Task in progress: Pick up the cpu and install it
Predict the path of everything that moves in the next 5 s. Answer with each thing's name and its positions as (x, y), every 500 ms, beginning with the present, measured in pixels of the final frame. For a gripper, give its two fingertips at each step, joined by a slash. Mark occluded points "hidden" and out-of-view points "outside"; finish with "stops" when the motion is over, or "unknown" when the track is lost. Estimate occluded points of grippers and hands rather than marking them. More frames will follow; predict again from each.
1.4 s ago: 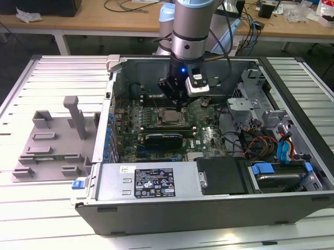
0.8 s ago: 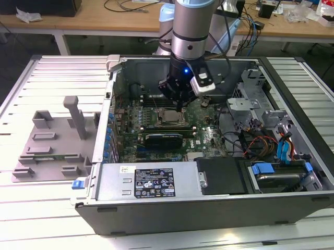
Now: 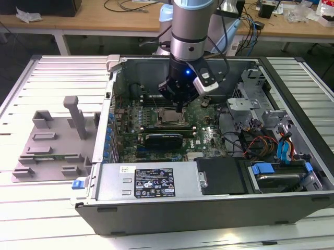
gripper: (179, 111)/(178, 111) (175, 113)/(174, 113) (170, 114)/(170, 114) (164, 115)/(164, 115) (163, 115)/(163, 115) (162, 116)/(161, 116) stops

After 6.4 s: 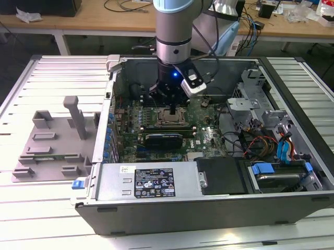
gripper: (170, 113)/(170, 113) (173, 111)/(173, 111) (174, 109)/(173, 109) (174, 109)/(174, 109) (174, 109)/(174, 109) (174, 107)/(174, 107) (174, 105)/(174, 105) (171, 105)/(171, 106) (168, 106)/(168, 106) (160, 106)/(160, 106) (159, 104)/(159, 104)

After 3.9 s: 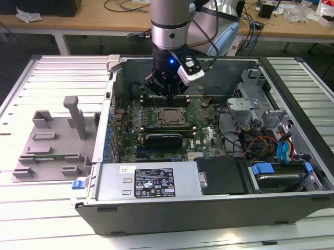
gripper: (169, 106)/(169, 106) (161, 106)/(161, 106) (159, 105)/(159, 105) (159, 102)/(159, 102) (158, 101)/(158, 101) (152, 101)/(152, 101) (149, 100)/(149, 100) (149, 99)/(148, 99) (147, 95)/(147, 95) (146, 90)/(146, 90) (145, 91)/(145, 91)

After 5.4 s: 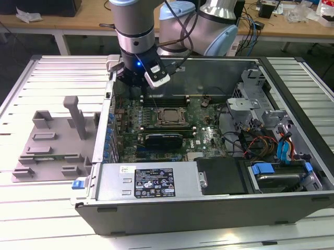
thin metal CPU socket lever: (155, 103) (155, 103) (155, 103) (155, 103) (155, 103) (160, 103) (165, 102) (168, 103) stops
gripper: (145, 94)/(145, 94) (145, 94)/(145, 94) (145, 95)/(145, 95) (145, 95)/(145, 95) (147, 95)/(147, 95) (152, 95)/(152, 95) (158, 95)/(158, 96) (162, 96)/(162, 96) (166, 97)/(166, 97) stops

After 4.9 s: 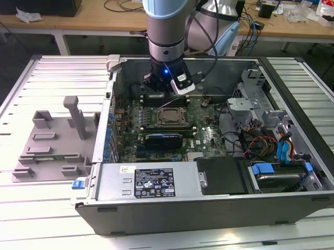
gripper: (168, 98)/(167, 98) (169, 99)/(169, 99) (170, 100)/(169, 100) (171, 101)/(171, 101) (171, 100)/(171, 100) (171, 101)/(171, 101) (171, 101)/(171, 101) stops

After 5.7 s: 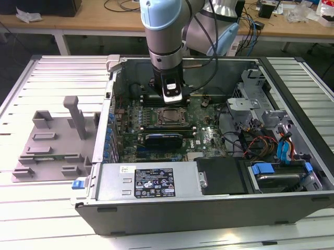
gripper: (173, 106)/(172, 106) (173, 105)/(173, 105) (173, 105)/(173, 105) (174, 107)/(174, 107) (176, 107)/(175, 107) (176, 107)/(176, 107) (176, 105)/(176, 105) (176, 105)/(176, 105) (177, 109)/(177, 109) (177, 112)/(177, 112) (177, 114)/(177, 114)

